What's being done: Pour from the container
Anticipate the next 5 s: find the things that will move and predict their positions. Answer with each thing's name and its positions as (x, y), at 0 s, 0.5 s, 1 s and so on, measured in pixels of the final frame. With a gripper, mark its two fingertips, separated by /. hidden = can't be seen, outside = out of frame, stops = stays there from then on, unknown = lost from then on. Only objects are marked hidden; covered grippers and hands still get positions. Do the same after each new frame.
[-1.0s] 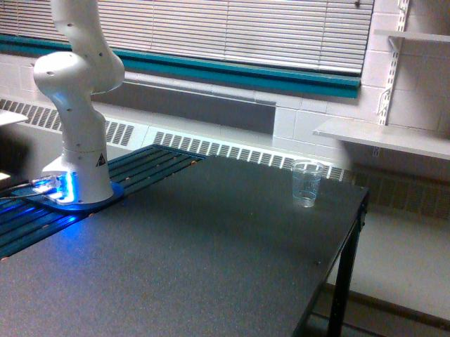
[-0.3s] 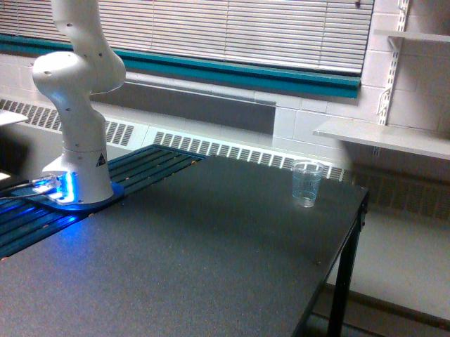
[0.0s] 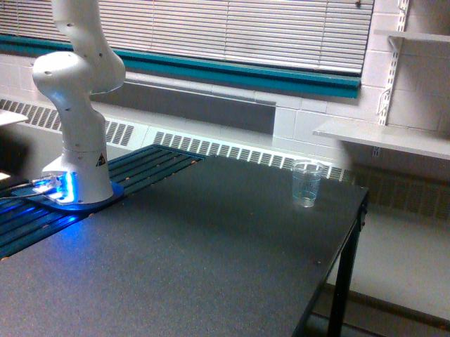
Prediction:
clear plastic cup with beads: hidden (368, 1) (375, 29) (342, 46) (311, 70) (308, 91) (305, 112) (303, 120) (299, 123) (293, 127) (289, 130)
small colored beads: hidden (361, 6) (361, 41) (330, 54) (299, 77) (296, 97) (292, 118) (290, 125) (286, 128) (281, 131) (277, 134)
gripper: outside outside (376, 35)/(375, 36) (342, 54)/(341, 55) (308, 77)/(308, 77) (297, 106)/(296, 106) (301, 120)/(300, 119) (300, 125)/(299, 124) (296, 129)/(295, 127) (290, 132)/(289, 131) (284, 135)/(284, 134)

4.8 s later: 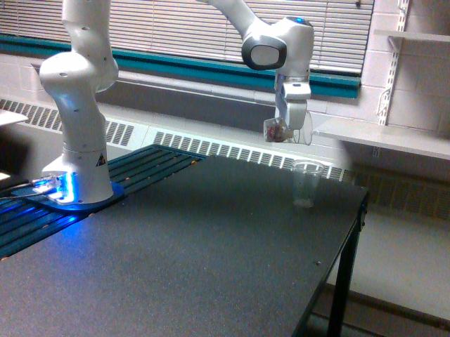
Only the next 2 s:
small colored beads: (278, 133) (276, 135) (275, 137) (279, 137) (286, 143)

